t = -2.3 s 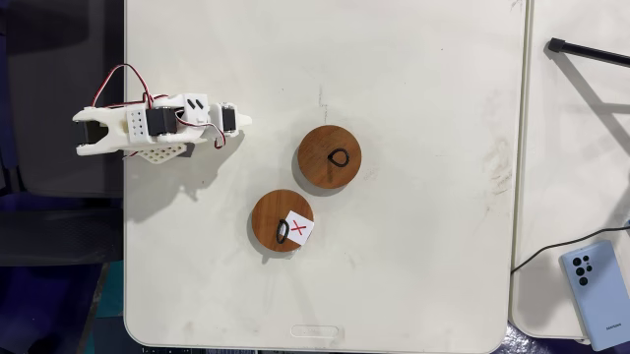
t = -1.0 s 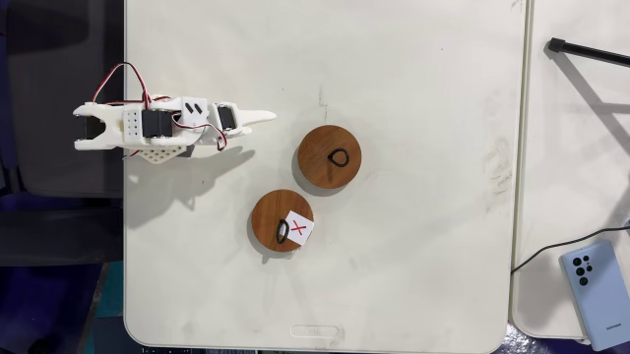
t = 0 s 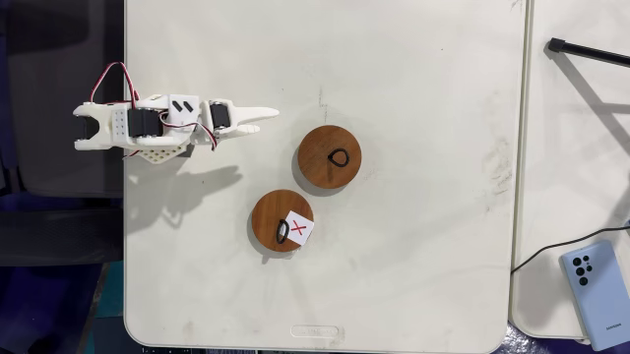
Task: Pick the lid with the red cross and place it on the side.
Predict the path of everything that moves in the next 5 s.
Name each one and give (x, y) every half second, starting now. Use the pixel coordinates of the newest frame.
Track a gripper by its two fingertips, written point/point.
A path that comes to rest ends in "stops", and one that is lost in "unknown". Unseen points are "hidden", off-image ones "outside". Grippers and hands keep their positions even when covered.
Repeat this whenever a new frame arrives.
white robot gripper: (279, 112)/(260, 129) (285, 111)/(262, 128) (293, 115)/(266, 131) (299, 134)/(270, 145) (291, 180)/(262, 180) (288, 194)/(258, 192) (294, 202)/(265, 201) (296, 212)/(268, 212) (286, 229)/(260, 226) (288, 230)/(261, 227) (292, 235)/(265, 231)

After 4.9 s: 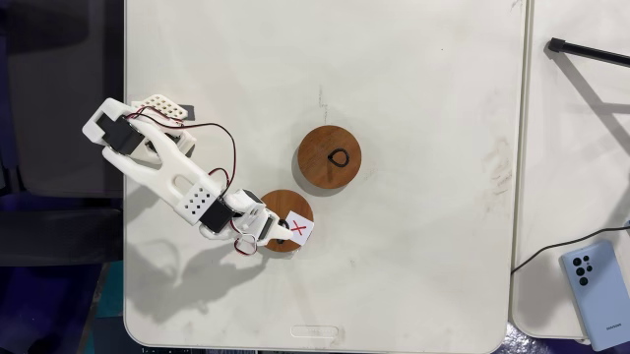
white robot gripper: (292, 235)/(266, 231) (289, 235)/(263, 231) (285, 234)/(261, 230) (288, 235)/(265, 232) (290, 237)/(269, 233) (297, 244)/(268, 235) stops

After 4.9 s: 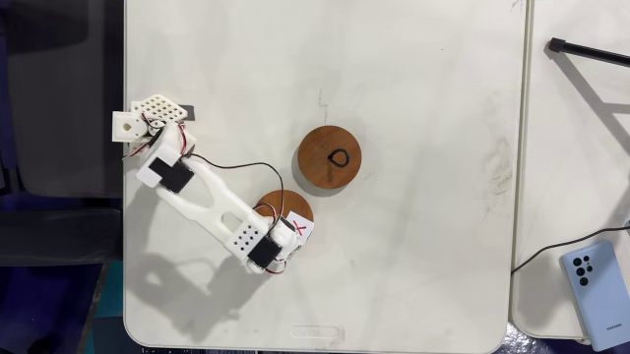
white robot gripper: (299, 245)/(273, 232) (302, 246)/(273, 234) (303, 247)/(273, 234) (304, 245)/(275, 233) (301, 244)/(275, 233) (301, 244)/(275, 233) (301, 243)/(275, 233) (297, 241)/(276, 231) (295, 240)/(276, 231) (291, 238)/(276, 231) (287, 236)/(276, 231)

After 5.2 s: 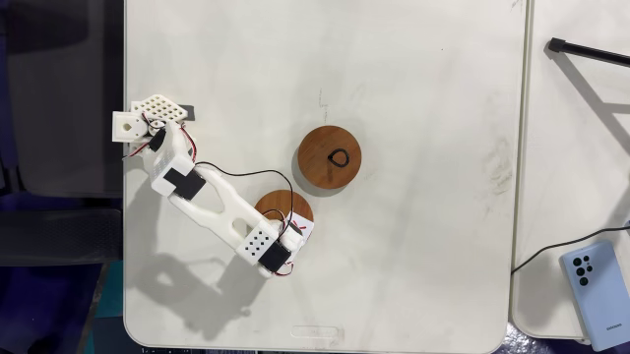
wooden lid with red cross: (282, 220) (282, 220) (282, 221) (284, 231) (285, 235) (284, 235) (246, 260) (209, 282) (197, 280) (195, 269) (182, 272)
white robot gripper: (285, 235)/(277, 231) (283, 234)/(277, 231) (282, 235)/(277, 232) (283, 244)/(277, 241) (283, 249)/(278, 246) (282, 249)/(276, 246) (242, 273)/(236, 269) (204, 295)/(198, 290) (191, 291)/(185, 286) (190, 281)/(184, 276) (175, 283)/(170, 277)

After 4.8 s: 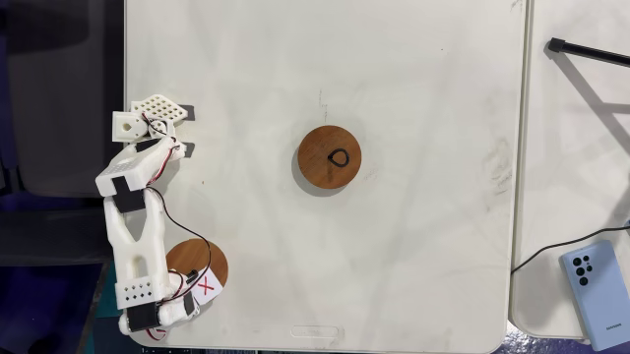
wooden lid with red cross: (196, 269) (179, 272) (180, 273) (196, 273) (239, 243) (274, 187) (280, 142) (273, 73) (238, 22) (225, 15) (215, 6)
white robot gripper: (190, 281)/(184, 276) (172, 283)/(167, 277) (172, 283)/(167, 277) (191, 284)/(185, 278) (239, 254)/(233, 251) (279, 196)/(273, 195) (287, 146)/(281, 146) (277, 69)/(271, 72) (237, 13)/(233, 17) (224, 6)/(219, 10) (212, 0)/(207, 4)

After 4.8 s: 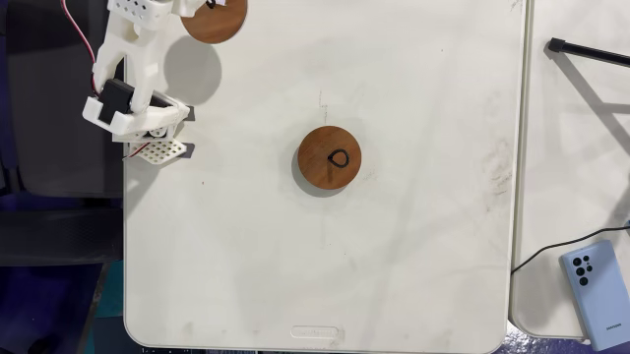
wooden lid with red cross: (214, 9) (216, 2) (235, 1) (247, 5) (251, 7) (254, 8) stops
white robot gripper: (212, 0)/(207, 4) outside outside (248, 0)/(243, 2) (251, 0)/(246, 3) (254, 0)/(249, 4) (256, 1)/(251, 6) (259, 2)/(253, 7) (262, 1)/(253, 7) (267, 0)/(253, 7) (268, 0)/(253, 7)

